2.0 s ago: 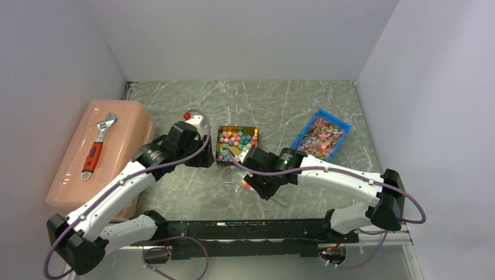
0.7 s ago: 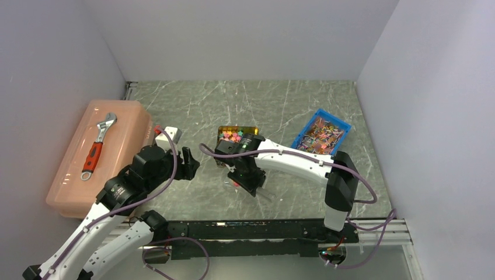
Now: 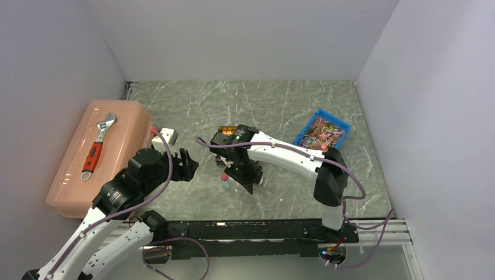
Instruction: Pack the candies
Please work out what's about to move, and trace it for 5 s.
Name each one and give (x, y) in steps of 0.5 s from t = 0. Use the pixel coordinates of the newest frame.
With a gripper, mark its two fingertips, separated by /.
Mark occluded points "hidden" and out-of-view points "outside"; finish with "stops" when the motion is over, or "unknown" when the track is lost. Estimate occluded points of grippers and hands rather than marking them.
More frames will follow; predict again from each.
clear plastic scoop: (241, 183) (243, 182) (250, 177) (255, 165) (248, 153) (246, 153) (244, 152) (242, 150) stops
robot's right gripper: (252, 192)/(256, 188) (253, 192)/(257, 188) (259, 190)/(263, 186) (263, 171)/(267, 167) (256, 160)/(260, 156) (253, 163)/(257, 159) (249, 162)/(253, 159) (243, 159)/(247, 156) stops

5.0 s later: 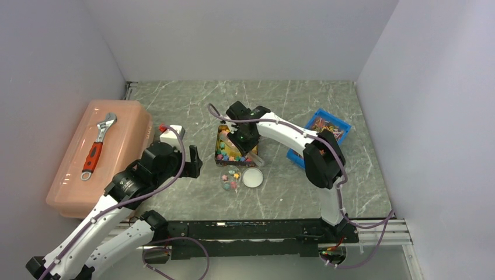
clear plastic scoop: (239, 149) (241, 155) (244, 168) (242, 172) (243, 173) (243, 173) (242, 173) (248, 178) (252, 182) (249, 180) (247, 174)
robot's left gripper: (178, 159)/(202, 162) (183, 159)/(206, 162) (192, 156)/(214, 158) (199, 159)/(220, 162) (198, 162)/(219, 165) (200, 160)/(220, 163) (198, 163)/(218, 166) (182, 159)/(205, 163) (177, 159)/(201, 163) (176, 162)/(199, 166) (176, 162)/(199, 167)
robot's right gripper: (244, 156)/(247, 152) (245, 163)/(248, 159) (251, 183)/(254, 178) (249, 184)/(251, 178) (250, 182)/(253, 176) (255, 182)/(257, 176) (253, 182)/(256, 176) (257, 186)/(260, 181) (258, 189)/(262, 184) (254, 184)/(257, 180) (251, 182)/(255, 178)

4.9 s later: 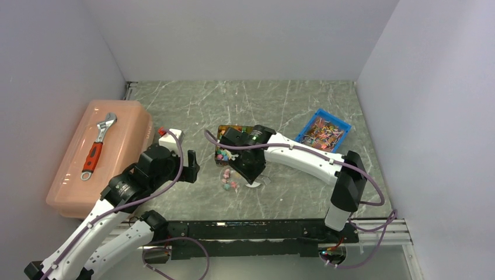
clear plastic scoop: (247, 174) (247, 174) (266, 171) (284, 168) (296, 150) (319, 139) (330, 136) (332, 137) stops
blue bin of lollipops: (319, 142) (319, 142) (319, 142) (319, 142) (319, 142) (319, 142) (319, 142) (319, 142) (319, 142) (318, 142) (308, 143)
robot's left gripper: (176, 162)/(199, 167) (176, 162)/(199, 167) (176, 163)/(199, 168) (186, 163)/(208, 169) (210, 149)/(230, 156) (251, 133)/(268, 140) (280, 127)/(296, 132) (294, 130)/(311, 138) (296, 133)/(310, 141) (298, 136)/(302, 138) (292, 138)/(294, 139)
robot's right gripper: (251, 182)/(255, 178) (252, 183)/(257, 179) (257, 180)/(262, 176) (276, 170)/(281, 167) (294, 157)/(300, 155) (316, 146)/(322, 145) (323, 144)/(330, 145) (327, 146)/(333, 146) (326, 148)/(332, 148) stops

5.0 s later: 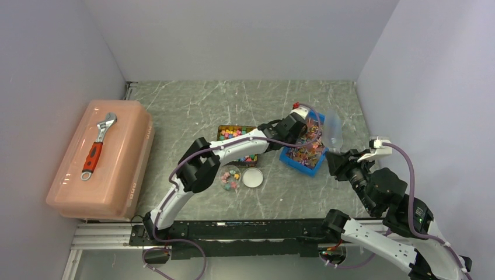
clear plastic scoop: (333, 140) (330, 143) (324, 145) (316, 149) (307, 154) (297, 161) (294, 163) (294, 163) (293, 156) (289, 148) (288, 145)
blue bin of lollipops: (306, 143) (290, 143) (281, 141) (285, 141) (286, 142) (285, 142) (285, 142) (285, 142) (286, 142) (285, 136) (284, 134)
robot's left gripper: (290, 138)/(292, 139) (267, 144)/(270, 145) (262, 146)/(265, 146) (267, 148)/(275, 148) (262, 144)/(276, 144) (230, 144)/(251, 149) (199, 143)/(222, 153) (193, 151)/(216, 162) (191, 150)/(214, 161) stops
robot's right gripper: (327, 151)/(333, 151) (325, 151)/(331, 151) (321, 155)/(327, 154) (317, 159)/(323, 158) (309, 165)/(315, 164) (300, 171)/(306, 170) (297, 177)/(303, 176) (296, 174)/(301, 173) (292, 170)/(298, 169) (287, 159)/(293, 159) (288, 156)/(294, 156)

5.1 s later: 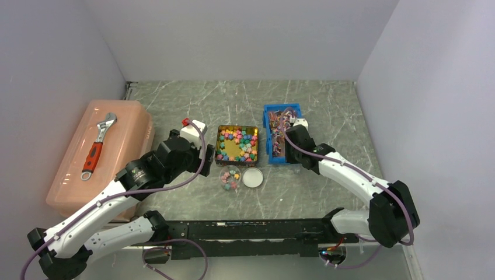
clear plastic scoop: (288, 145) (287, 144) (287, 143) (285, 143) (279, 146) (274, 148) (263, 161) (252, 174) (245, 182) stops
robot's left gripper: (189, 149)/(212, 159) (190, 148)/(213, 158) (190, 148)/(213, 158) (190, 148)/(213, 158) (189, 148)/(212, 158) (182, 146)/(206, 154) (170, 149)/(196, 157) (170, 152)/(195, 159) stops
robot's right gripper: (288, 155)/(294, 155) (285, 151)/(290, 151) (285, 144)/(290, 143) (287, 145)/(293, 145) (285, 151)/(291, 150) (277, 160)/(282, 158) (266, 172)/(271, 169) (258, 187)/(262, 182) (253, 192)/(256, 187) stops

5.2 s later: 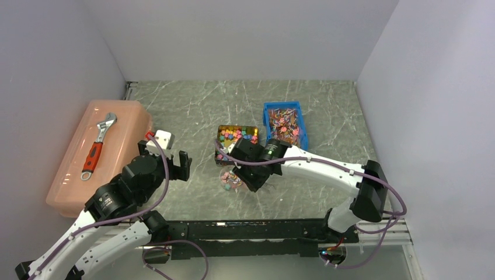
clear plastic scoop: (247, 181) (247, 178) (247, 174) (254, 171) (275, 161) (289, 152) (290, 145) (287, 140) (285, 136) stops
robot's right gripper: (252, 188)/(256, 184) (251, 186)/(255, 182) (252, 185)/(256, 181) (260, 180)/(264, 176) (282, 167)/(287, 164) (294, 162)/(300, 161) (292, 156)/(297, 155) (285, 152)/(291, 151) (281, 143)/(286, 143) stops

